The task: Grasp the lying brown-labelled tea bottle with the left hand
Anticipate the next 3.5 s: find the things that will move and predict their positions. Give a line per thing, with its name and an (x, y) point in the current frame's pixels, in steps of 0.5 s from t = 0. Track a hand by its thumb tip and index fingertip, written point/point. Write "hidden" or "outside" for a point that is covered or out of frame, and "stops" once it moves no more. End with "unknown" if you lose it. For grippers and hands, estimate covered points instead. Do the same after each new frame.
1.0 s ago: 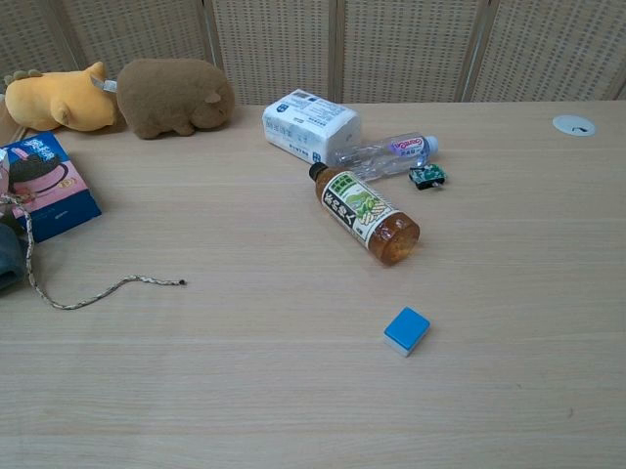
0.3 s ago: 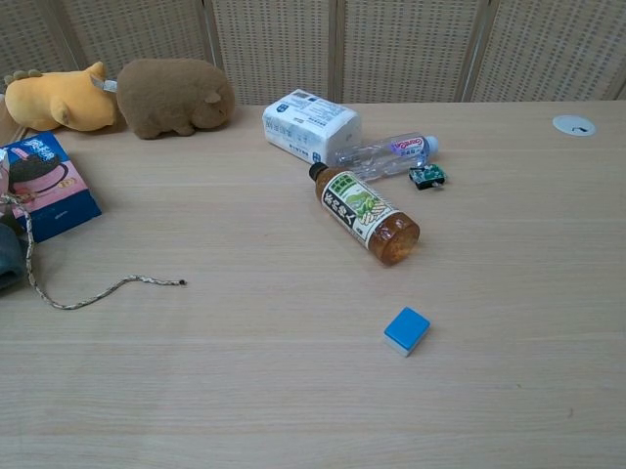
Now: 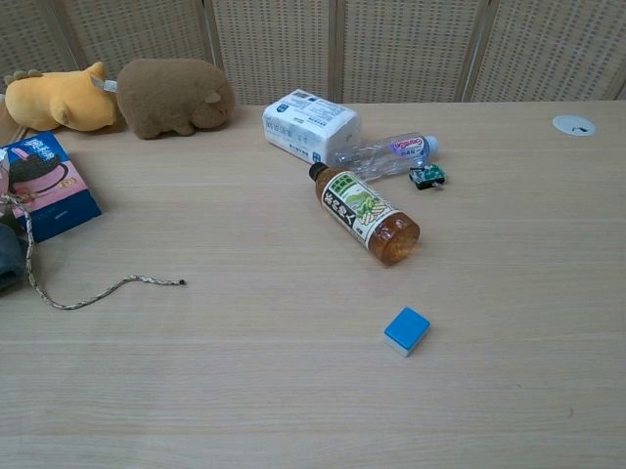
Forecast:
brown tea bottle: (365, 213) (365, 213) (365, 213) (365, 213) (365, 213) (363, 216) (349, 219) (317, 191)
left robot hand: outside (19, 203)/(59, 87) (113, 214)/(184, 106) (241, 226)/(306, 136) (324, 236)/(387, 161) (356, 250)/(415, 188) (347, 255)/(384, 204) (330, 226)/(360, 170)

